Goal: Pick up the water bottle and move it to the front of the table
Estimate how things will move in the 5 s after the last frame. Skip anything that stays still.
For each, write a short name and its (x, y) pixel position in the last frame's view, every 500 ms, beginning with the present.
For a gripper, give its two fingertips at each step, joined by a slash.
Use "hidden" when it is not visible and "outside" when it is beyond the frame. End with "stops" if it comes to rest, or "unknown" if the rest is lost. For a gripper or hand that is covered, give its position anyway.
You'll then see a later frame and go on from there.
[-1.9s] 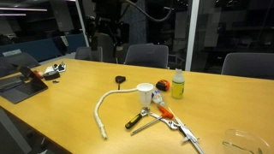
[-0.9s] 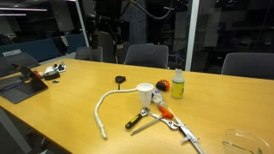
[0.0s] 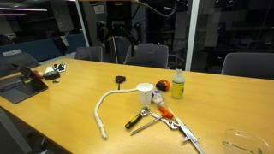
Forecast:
gripper: (133, 56)/(110, 55) (148, 67)/(126, 66) (159, 80)/(138, 80) (168, 87)/(149, 88) (178, 91)/(161, 91) (182, 84)/(166, 86) (179, 87)/(164, 90) (175, 89)/(160, 91) (170, 91)/(155, 92) (166, 94)/(151, 95) (168, 98)/(153, 99)

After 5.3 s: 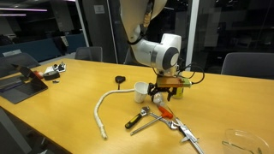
clear plastic water bottle: (157, 95) (155, 94) (155, 89) (157, 85) (158, 86) (159, 90) (151, 99) (147, 116) (150, 129) (157, 136) (157, 136)
white cup: (141, 92) (142, 97) (142, 98) (147, 98) (149, 99) (152, 100) (153, 101) (153, 101) hidden hidden (153, 101)
gripper: (168, 101)/(153, 101) (163, 105)/(156, 105) (161, 101)/(156, 101) (163, 92)/(158, 93) (170, 91)/(163, 92) (170, 81)/(162, 84) (161, 82)/(152, 85) (158, 99)/(148, 101) (161, 114)/(152, 116) (169, 120)/(160, 122) (178, 117)/(158, 123)

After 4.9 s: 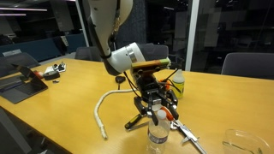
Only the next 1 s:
gripper: (177, 118)/(159, 123) (181, 113)/(153, 121) (181, 112)/(153, 120)

